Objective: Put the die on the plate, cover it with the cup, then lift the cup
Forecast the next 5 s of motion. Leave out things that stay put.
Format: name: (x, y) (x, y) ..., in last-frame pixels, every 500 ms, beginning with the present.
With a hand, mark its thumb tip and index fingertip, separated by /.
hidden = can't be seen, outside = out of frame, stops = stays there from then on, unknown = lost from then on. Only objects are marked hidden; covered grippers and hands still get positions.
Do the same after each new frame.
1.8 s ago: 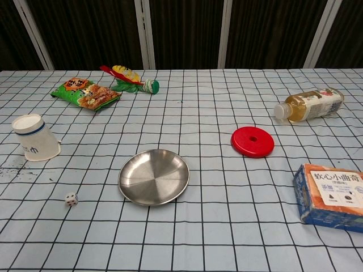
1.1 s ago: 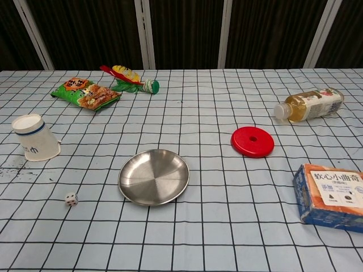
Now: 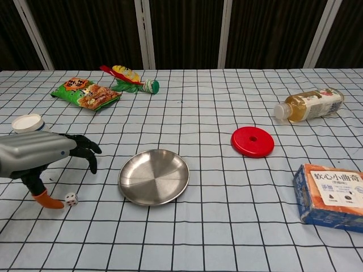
white die: (71, 199) (72, 198) (72, 198) (72, 198) (73, 197) (71, 196) (70, 196) (67, 195) (66, 194) (84, 161) (148, 153)
five-fingered robot hand: (64, 206)/(94, 173) (71, 203)/(91, 180) (72, 204)/(86, 188) (69, 204)/(79, 191) (69, 203)/(78, 191) (69, 202)/(76, 193) (67, 202)/(75, 193) (65, 201)/(73, 191) (65, 200)/(71, 191) (83, 168)/(89, 159) (149, 158)/(154, 150)

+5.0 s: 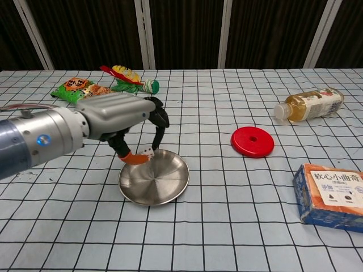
white die: (148, 153) (149, 163) (149, 171) (147, 175) stops
white paper cup: (36, 138) (36, 138) (36, 138) (36, 138) (36, 138) (36, 138) (36, 138) (35, 138) (30, 141) (32, 139) (65, 118)
five-fingered robot hand: (149, 158)/(154, 150) (150, 169)/(155, 160) (149, 177)/(167, 150) (93, 160)/(129, 100) (10, 132)/(42, 69) (9, 136)/(40, 89) (18, 144)/(42, 109) (23, 146)/(42, 119) (17, 141)/(33, 120) (22, 139)/(36, 120) (54, 119)/(69, 98)

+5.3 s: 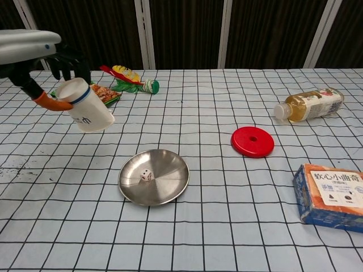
white paper cup: (86, 106) (161, 145) (159, 155) (154, 162) (158, 168) (163, 177) (156, 168) (153, 155) (157, 159) (153, 178) (146, 168)
round steel plate: (154, 177) (154, 177) (154, 177) (154, 177) (155, 178) (158, 187) (157, 184) (153, 177) (153, 178) (156, 181) (153, 180)
five-fingered robot hand: (73, 107)/(88, 85) (152, 145)/(169, 124) (151, 154)/(167, 134) (147, 161)/(163, 142) (154, 168)/(170, 148) (159, 175)/(174, 154) (152, 168)/(167, 148) (149, 158)/(166, 138) (153, 163)/(171, 143) (145, 178)/(164, 157) (140, 169)/(158, 149)

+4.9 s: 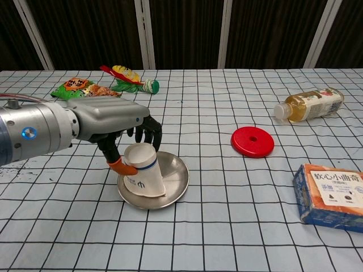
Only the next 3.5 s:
white paper cup: (143, 171) (156, 156) (158, 172) (143, 161) (99, 94) (57, 105) (80, 123) (76, 122)
five-fingered robot hand: (137, 172)/(155, 152) (150, 160)/(168, 140) (152, 174)/(168, 152) (135, 161)/(151, 141) (90, 94)/(104, 74) (50, 103)/(60, 86) (75, 121)/(84, 105) (71, 121)/(82, 104)

